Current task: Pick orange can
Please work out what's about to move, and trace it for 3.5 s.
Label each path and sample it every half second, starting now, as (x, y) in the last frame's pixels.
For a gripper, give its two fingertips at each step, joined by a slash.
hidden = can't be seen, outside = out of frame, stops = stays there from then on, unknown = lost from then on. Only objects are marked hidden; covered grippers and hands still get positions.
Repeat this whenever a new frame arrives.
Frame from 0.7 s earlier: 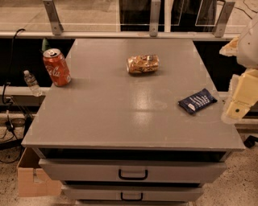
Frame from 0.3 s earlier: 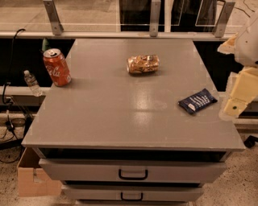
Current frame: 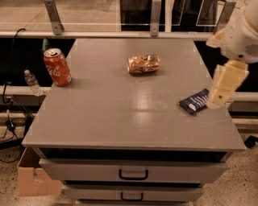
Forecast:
orange can: (143, 64) (143, 64) (143, 64) (143, 64) (143, 64) (142, 63) (139, 56) (137, 50)
robot gripper: (213, 106)/(208, 43) (190, 91)/(188, 36) (170, 82)/(170, 37) (153, 77)/(154, 43) (140, 76)/(143, 54) (138, 73)/(141, 57) (136, 67)/(136, 50) (134, 62)/(132, 44)

